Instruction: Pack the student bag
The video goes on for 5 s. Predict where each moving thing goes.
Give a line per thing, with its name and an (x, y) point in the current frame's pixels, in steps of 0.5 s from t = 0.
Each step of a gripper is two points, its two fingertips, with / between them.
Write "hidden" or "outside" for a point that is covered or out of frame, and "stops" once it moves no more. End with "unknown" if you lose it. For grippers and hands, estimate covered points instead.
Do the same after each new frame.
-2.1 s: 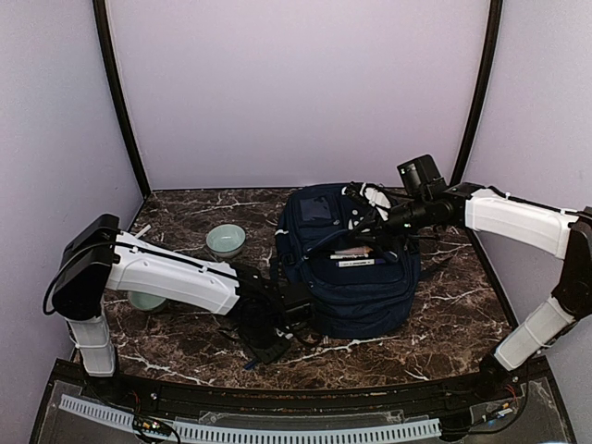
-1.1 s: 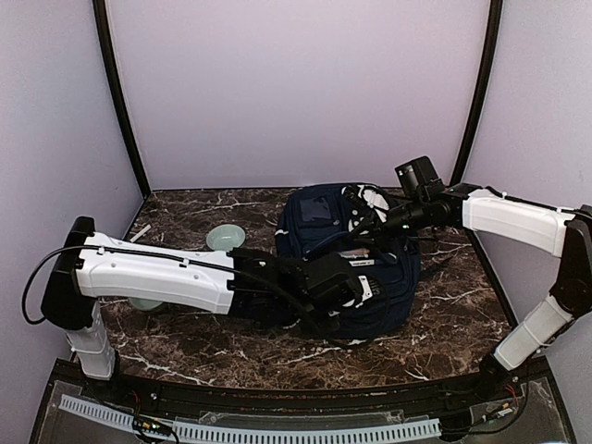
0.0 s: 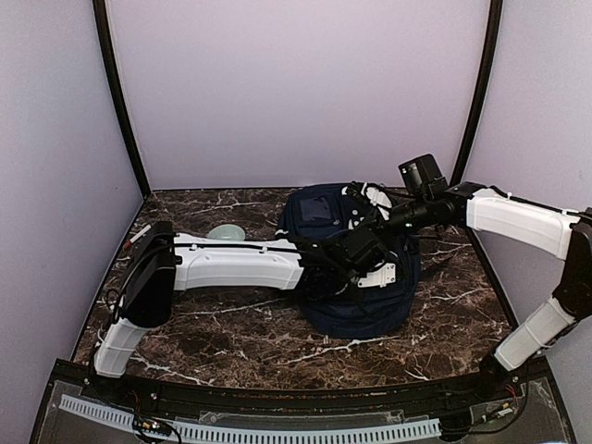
robot's left gripper: (355, 269)/(355, 272) (352, 259)/(352, 263) (352, 252)/(353, 264) (347, 250)/(349, 265) (270, 225)/(282, 241) (164, 209)/(194, 214) (136, 225)/(162, 217) (131, 225)/(153, 215) (129, 229)/(150, 222) (136, 234)/(154, 230) (146, 238)/(160, 235)

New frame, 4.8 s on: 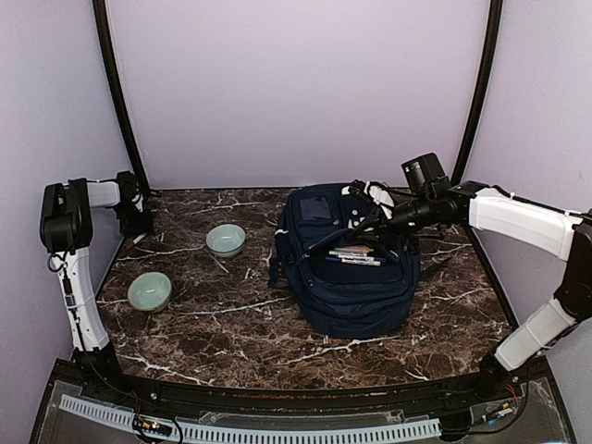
white marker with red cap: (140, 238) (163, 240) (165, 241) (164, 243) (169, 239) (208, 235) (263, 240) hidden hidden hidden (350, 265)
robot's left gripper: (141, 236)/(156, 233) (160, 242)/(170, 241) (163, 246)/(169, 245) (164, 249)/(169, 248) (163, 250)/(166, 250) (204, 212)/(207, 213) (290, 258)/(293, 260) (352, 275)/(354, 279) (344, 266)/(344, 269) (348, 254)/(348, 267) (338, 264)/(343, 288)

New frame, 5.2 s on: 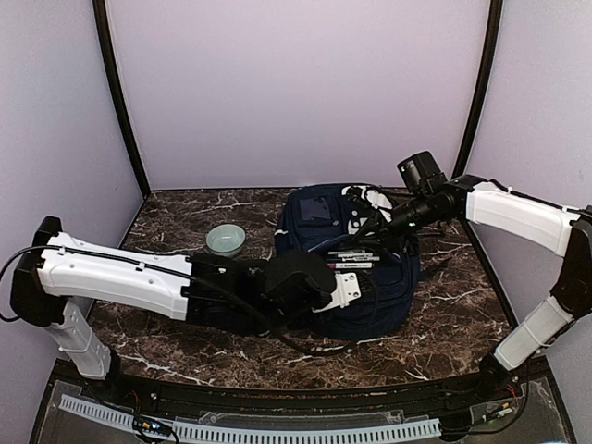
navy blue backpack: (348, 260) (351, 261) (356, 263) (357, 263) (358, 263) (358, 263) (358, 263) (358, 262) (362, 259) (363, 257) (362, 254)
robot's left gripper: (320, 272)/(328, 297) (267, 278)/(287, 298) (294, 291)/(311, 305) (321, 293)/(330, 301) (324, 293)/(333, 304) (325, 299)/(331, 307) (330, 307)/(331, 307) (355, 314)/(355, 315) (387, 313)/(388, 314) (391, 316)/(398, 328) (347, 305)/(355, 319)
robot's right gripper: (354, 243)/(354, 240) (370, 294)/(370, 290) (397, 289)/(399, 275) (385, 277)/(389, 259) (344, 269)/(348, 260) (339, 269)/(343, 261) (338, 268)/(342, 261) (336, 268)/(340, 261) (339, 270)/(343, 264) (386, 241)/(393, 231) (419, 265)/(429, 255)

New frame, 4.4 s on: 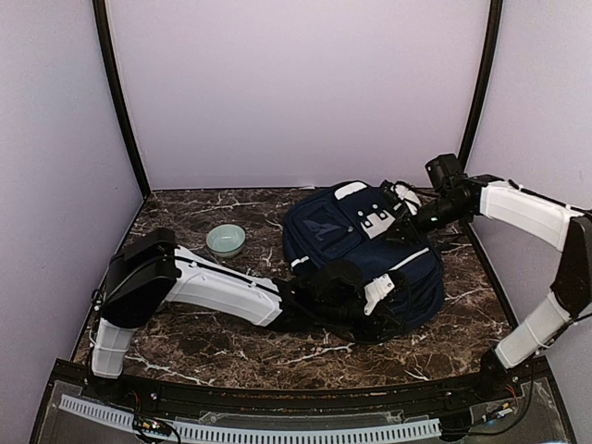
navy blue backpack: (364, 257) (363, 254) (362, 252) (362, 252) (362, 252) (362, 252) (362, 252) (362, 252) (362, 252) (358, 255) (347, 263)
robot's left gripper: (392, 316)/(399, 328) (349, 305)/(357, 319) (342, 304)/(350, 317) (344, 300)/(352, 314) (344, 300)/(353, 313) (345, 292)/(355, 310) (373, 283)/(379, 303) (382, 278)/(386, 294) (385, 282)/(386, 283) (369, 292)/(370, 294) (343, 303)/(343, 304)
robot's right gripper: (382, 242)/(389, 232) (419, 265)/(430, 254) (413, 256)/(423, 247) (409, 295)/(412, 283) (397, 304)/(400, 289) (397, 298)/(398, 294) (404, 292)/(405, 289) (405, 291)/(406, 288) (409, 290)/(410, 287) (424, 278)/(425, 276) (422, 276)/(423, 274)

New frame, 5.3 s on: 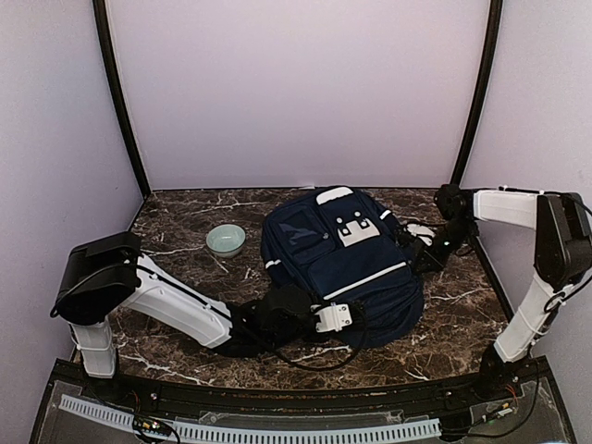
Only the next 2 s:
robot's left gripper: (340, 305)/(341, 306) (335, 303)/(337, 310) (295, 254)/(314, 285) (186, 181)/(229, 193) (164, 195)/(206, 203)
robot's right gripper: (416, 271)/(417, 269) (411, 257)/(418, 250) (427, 202)/(446, 189) (442, 167)/(476, 164) (444, 185)/(476, 185)

